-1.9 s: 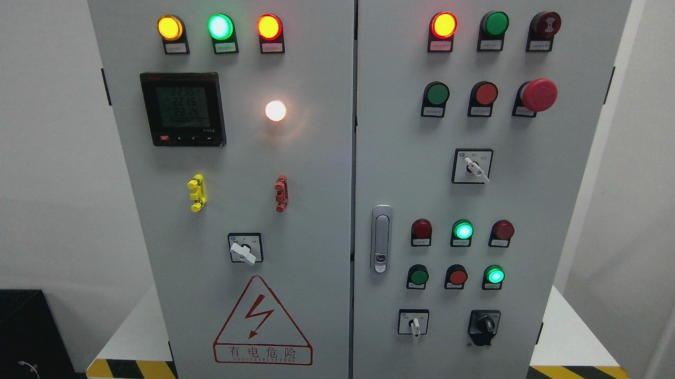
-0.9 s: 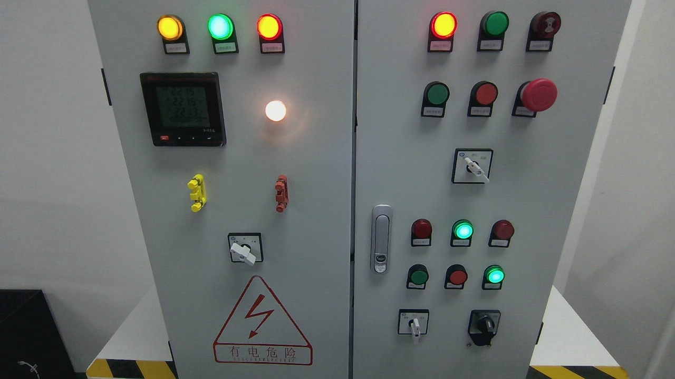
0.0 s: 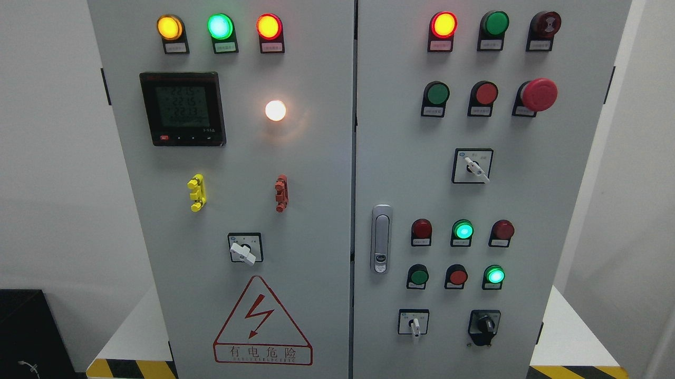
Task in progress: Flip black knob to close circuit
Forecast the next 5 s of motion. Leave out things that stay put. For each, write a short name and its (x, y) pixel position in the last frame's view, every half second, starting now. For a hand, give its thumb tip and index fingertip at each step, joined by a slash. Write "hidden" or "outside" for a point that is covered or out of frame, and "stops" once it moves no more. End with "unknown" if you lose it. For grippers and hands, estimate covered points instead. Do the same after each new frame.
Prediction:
robot hand: outside outside outside outside outside outside outside outside (497, 375)/(532, 378) (490, 363)/(525, 376) (482, 351)/(516, 370)

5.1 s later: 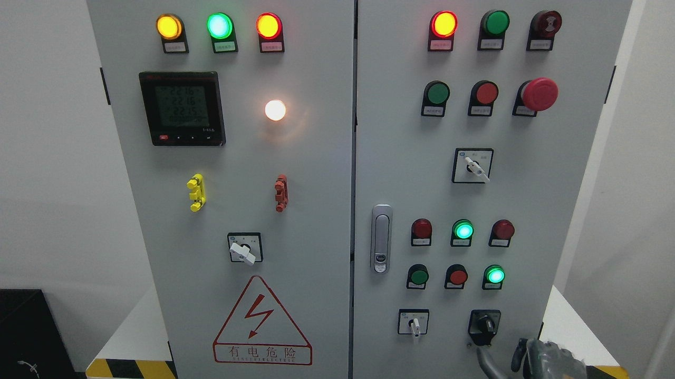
robot hand: (481, 348)/(515, 368) (479, 341)/(513, 361) (477, 339)/(514, 358) (477, 339)/(515, 357) (478, 339)/(516, 357) (480, 339)/(518, 356) (483, 338)/(521, 355) (487, 340)/(525, 356) stops

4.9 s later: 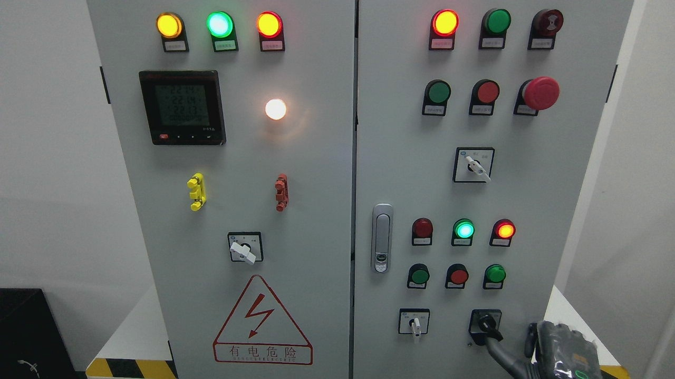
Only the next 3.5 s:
robot hand: (489, 340)/(528, 355) (483, 343)/(521, 358) (475, 350)/(512, 364) (469, 356)/(506, 370) outside outside outside outside

